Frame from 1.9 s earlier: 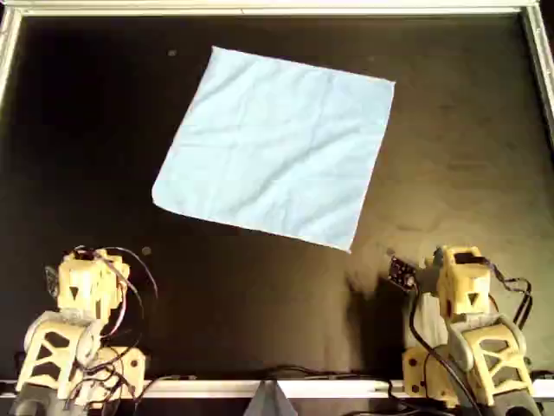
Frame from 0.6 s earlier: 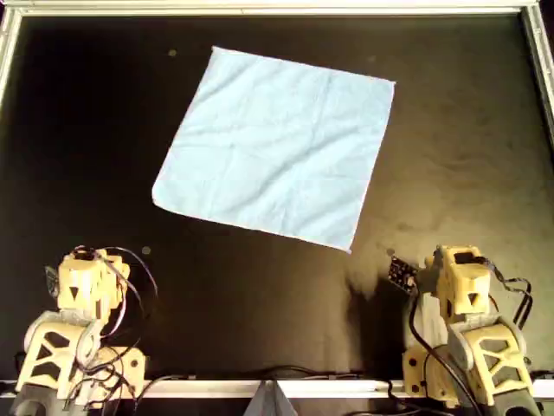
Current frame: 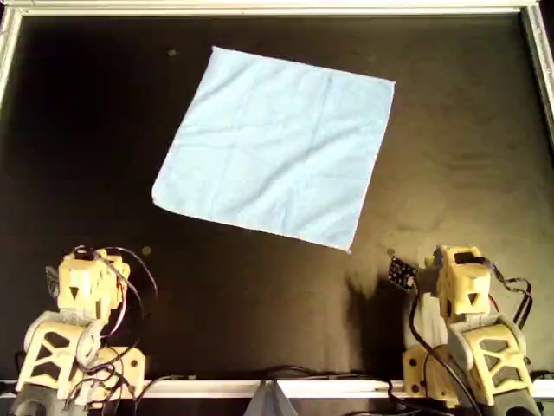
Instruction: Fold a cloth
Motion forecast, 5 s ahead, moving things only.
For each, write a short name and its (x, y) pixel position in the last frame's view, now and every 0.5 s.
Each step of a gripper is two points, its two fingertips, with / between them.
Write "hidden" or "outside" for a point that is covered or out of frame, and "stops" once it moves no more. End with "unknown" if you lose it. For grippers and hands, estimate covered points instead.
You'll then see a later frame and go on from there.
left gripper: (106, 270)/(111, 271) (111, 221)/(115, 219) (116, 230)/(121, 229) (124, 226)/(132, 227) (131, 222)/(142, 225) (143, 209)/(157, 215) (152, 198)/(161, 209) (155, 194)/(163, 206) (155, 193)/(164, 205) (156, 196)/(162, 203) (156, 199)/(160, 203)
right gripper: (429, 262)/(435, 255) (429, 224)/(435, 218) (426, 218)/(432, 211) (396, 231)/(398, 225) (367, 245)/(365, 240) (356, 253)/(351, 247) (342, 249)/(334, 237) (340, 246)/(331, 232) (345, 244)/(338, 228) (347, 239)/(346, 230) (347, 235)/(348, 230)

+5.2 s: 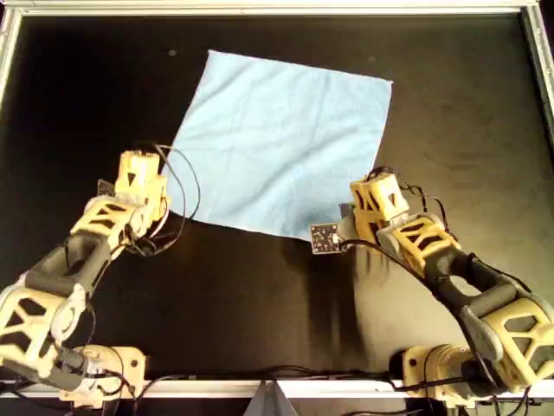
light blue cloth: (275, 149) (275, 165) (271, 165) (271, 157) (271, 147) (272, 137) (274, 131) (276, 126) (277, 121) stops
left gripper: (156, 200)/(160, 205) (162, 228)/(166, 231) (160, 239)/(164, 242) (163, 215)/(168, 218) (168, 182)/(173, 185) (170, 147)/(174, 149) (179, 121)/(183, 123) (184, 108)/(189, 111) (171, 94)/(175, 96) (171, 94)/(176, 96) (171, 94)/(180, 93)
right gripper: (347, 234)/(348, 230) (363, 243)/(364, 238) (374, 233)/(375, 229) (370, 202)/(372, 197) (363, 164)/(366, 160) (358, 130)/(360, 125) (360, 105)/(363, 101) (353, 90)/(356, 86) (353, 81)/(356, 77) (352, 79)/(356, 74) (351, 87)/(354, 77)

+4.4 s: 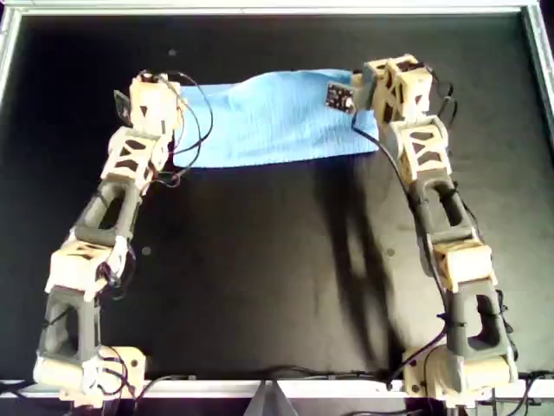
left gripper: (171, 94)/(176, 96) (171, 94)/(179, 93) (170, 94)/(182, 90) (145, 108)/(160, 106) (83, 143)/(100, 149) (68, 171)/(83, 177) (84, 193)/(95, 196) (100, 215)/(107, 214) (103, 217)/(113, 218) (129, 199)/(142, 203) (153, 177)/(167, 184)
right gripper: (352, 78)/(356, 74) (351, 85)/(354, 76) (350, 93)/(353, 79) (371, 91)/(377, 75) (424, 77)/(438, 60) (445, 105)/(461, 90) (445, 163)/(457, 149) (445, 220)/(453, 209) (428, 216)/(438, 203) (399, 198)/(410, 185) (376, 178)/(389, 167)

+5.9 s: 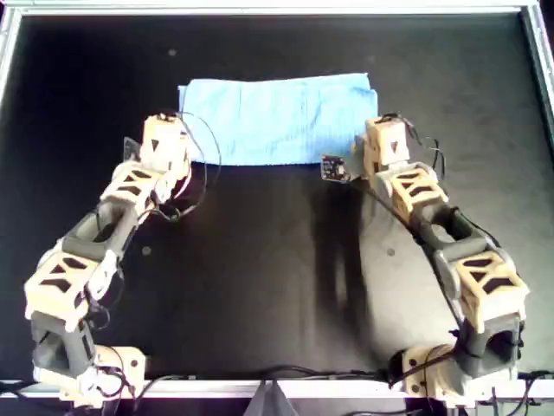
light blue cloth: (280, 121) (280, 121) (280, 121) (278, 122) (278, 139) (267, 168) (266, 192) (269, 200) stops
left gripper: (174, 150)/(189, 158) (177, 151)/(186, 156) (180, 153)/(184, 155) (179, 153)/(183, 156) (175, 172)/(179, 174) (160, 204)/(164, 207) (159, 232)/(163, 234) (153, 239)/(160, 242) (138, 236)/(150, 241) (109, 225)/(125, 229) (66, 206)/(76, 205)
right gripper: (354, 152)/(372, 144) (360, 151)/(370, 146) (364, 150)/(368, 147) (364, 150)/(368, 147) (370, 166)/(375, 164) (359, 194)/(364, 191) (356, 217)/(360, 213) (360, 228)/(365, 221) (365, 233)/(371, 222) (370, 237)/(375, 223) (375, 234)/(380, 218)

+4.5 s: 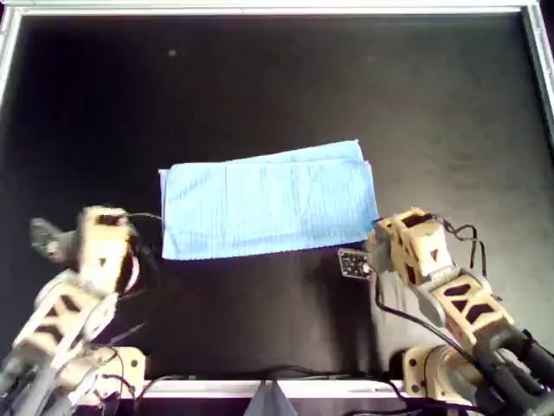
light blue cloth: (270, 203) (270, 203) (270, 203) (270, 203) (270, 203) (270, 203) (271, 203) (271, 204) (261, 204) (241, 199) (227, 201)
left gripper: (109, 225)/(125, 229) (66, 206)/(76, 205) (74, 211)/(82, 211) (89, 221)/(96, 220) (103, 231)/(110, 230) (106, 255)/(111, 255) (105, 260)/(111, 261) stops
right gripper: (370, 237)/(375, 223) (375, 234)/(380, 218) (366, 246)/(374, 226) (365, 240)/(372, 222) (363, 234)/(371, 218) (363, 232)/(370, 218) (367, 222)/(370, 217) (363, 213)/(366, 209) (321, 195)/(324, 191) (255, 187)/(258, 183) (203, 194)/(206, 188)

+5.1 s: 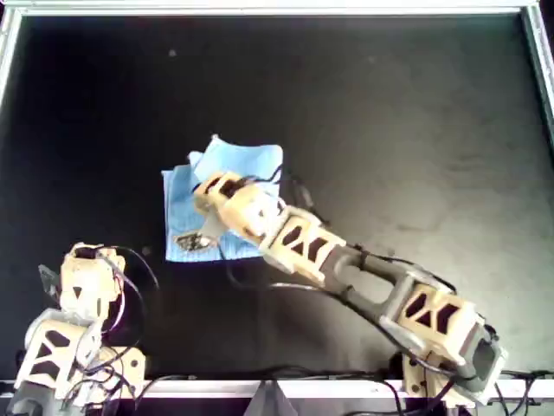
left gripper: (105, 260)/(110, 261) (105, 260)/(110, 261) (105, 260)/(110, 261) (102, 259)/(107, 260) (92, 254)/(97, 255) (89, 253)/(94, 253) (90, 262)/(96, 262) (93, 273)/(98, 274) stops
right gripper: (194, 196)/(197, 190) (184, 235)/(186, 230) (187, 242)/(185, 225) (237, 218)/(238, 203) (392, 148)/(400, 133) (448, 194)/(456, 187) (451, 227)/(459, 221) (442, 256)/(450, 251) (440, 262)/(448, 257) stops

